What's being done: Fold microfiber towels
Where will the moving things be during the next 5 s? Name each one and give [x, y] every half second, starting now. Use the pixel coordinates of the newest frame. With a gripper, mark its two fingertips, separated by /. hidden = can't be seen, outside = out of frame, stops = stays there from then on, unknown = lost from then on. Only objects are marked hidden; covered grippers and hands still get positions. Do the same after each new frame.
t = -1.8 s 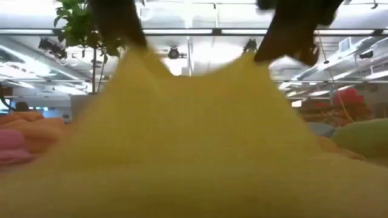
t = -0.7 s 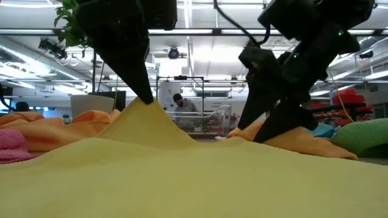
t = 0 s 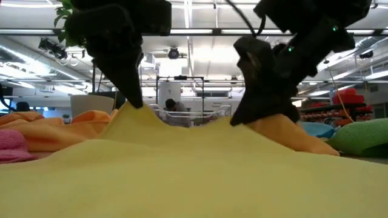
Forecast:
yellow microfiber towel: [188, 171] [175, 153] [175, 137] [174, 124] [161, 143] [158, 146] [152, 148] [146, 151] [140, 154] [138, 154] [121, 170]
robot's left gripper: [138, 106]/[138, 106] [146, 73]/[146, 73] [105, 78]/[105, 78] [73, 87]/[72, 87] [32, 82]/[30, 82] [11, 83]/[9, 82] [11, 108]/[9, 108] [9, 111]/[6, 110] [16, 110]/[12, 108] [22, 111]/[19, 110] [28, 113]/[3, 100]
robot's right gripper: [231, 124]/[232, 125] [231, 91]/[231, 91] [273, 42]/[273, 42] [230, 20]/[230, 21] [264, 113]/[264, 114] [306, 124]/[306, 125] [295, 168]/[295, 168] [306, 123]/[299, 148] [194, 100]/[196, 102] [220, 144]/[220, 145] outside

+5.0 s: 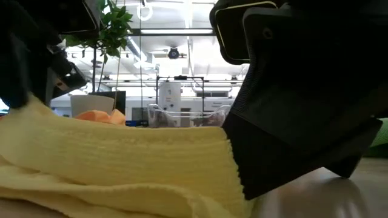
yellow microfiber towel: [121, 170] [121, 171] [122, 171] [126, 169] [136, 162] [137, 160] [135, 160] [133, 159] [134, 159] [135, 161] [146, 156]
robot's left gripper: [28, 113]/[3, 100] [90, 68]/[60, 35] [128, 132]/[109, 123] [117, 153]/[104, 149] [120, 148]/[119, 148] [95, 155]/[95, 155] [75, 155]/[75, 151] [99, 104]/[100, 94] [118, 101]/[113, 92] [109, 137]/[108, 136] [108, 157]/[108, 157]
robot's right gripper: outside outside [207, 217]/[208, 217] [209, 207]/[209, 208] [265, 44]/[265, 50] [212, 118]/[214, 121] [230, 185]/[232, 186] [266, 181]/[266, 182] [242, 116]/[243, 119] [207, 145]/[209, 145] [198, 151]/[200, 151]

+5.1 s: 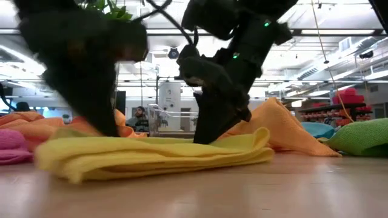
yellow microfiber towel: [149, 154] [152, 151] [152, 151] [154, 146] [150, 140] [155, 140] stops
orange microfiber towel: [276, 130] [276, 130] [275, 130] [272, 130] [262, 129] stops
pink fluffy towel: [12, 147] [12, 147] [12, 147] [12, 147] [12, 147] [12, 147] [12, 147] [12, 147] [12, 147] [36, 135] [97, 106]
robot's left gripper: [118, 139]/[118, 139] [141, 76]/[134, 62] [167, 138]/[166, 137] [162, 147]/[162, 147] [155, 142]/[156, 142] [168, 116]/[169, 116] outside [33, 136]/outside [36, 152]/[5, 152] [23, 155]/[13, 155] outside
robot's right gripper: [195, 149]/[196, 149] [195, 83]/[196, 84] [290, 32]/[291, 34] [308, 29]/[309, 30] [319, 26]/[320, 28] [343, 14]/[343, 17] [330, 20]/[330, 21] [291, 25]/[291, 27] [314, 9]/[313, 11] outside/[322, 3] [305, 13]/[305, 16]

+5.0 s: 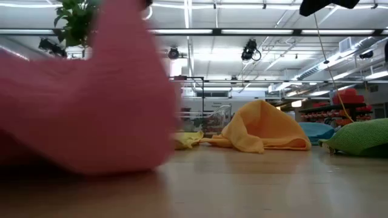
pink fluffy towel: [97, 106] [116, 102] [109, 105] [98, 99] [97, 90] [112, 86] [151, 87] [147, 90] [141, 89] [152, 83] [189, 79]
robot's right gripper: [305, 13]/[305, 16] outside outside [134, 16]/[135, 50] [216, 1]/[216, 1] outside outside/[233, 17] [246, 79]/[231, 88] [202, 35]/[190, 50] [200, 42]/[200, 43] outside

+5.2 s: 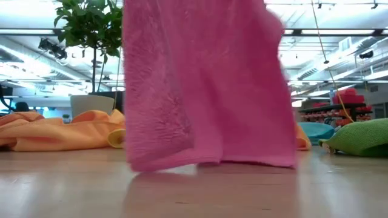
pink fluffy towel: [205, 85] [187, 88] [187, 52] [185, 86] [183, 136] [182, 168] [182, 170] [182, 169] [183, 164] [185, 160] [185, 159]
robot's left gripper: outside outside outside outside [30, 82]/[29, 81] [14, 120]/[4, 114] [55, 11]/outside outside outside outside [16, 85]/[13, 84]
robot's right gripper: outside outside outside outside [278, 120]/[277, 121] [309, 71]/[295, 92] [350, 84]/[324, 101] [347, 89]/[322, 103] [353, 99]/[327, 109] [293, 60]/[268, 75] [324, 113]/[278, 111]

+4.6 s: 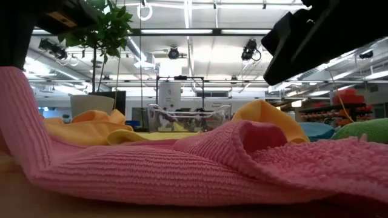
pink fluffy towel: [185, 159] [185, 159] [181, 161] [173, 124] [155, 89] [133, 93] [121, 87] [123, 84] stops
robot's left gripper: outside [25, 85]/[20, 84] [26, 85]/[25, 84] [29, 63]/[28, 62] outside outside outside outside outside outside outside
robot's right gripper: [295, 70]/[268, 83] [296, 122]/[258, 115] [286, 166]/[245, 147] [262, 79]/[261, 79] [292, 91]/[291, 90] outside/[327, 24] [238, 71]/[251, 95] [173, 116]/[187, 138] [164, 155]/[179, 170] [155, 121]/[169, 136] [136, 160]/[148, 171]

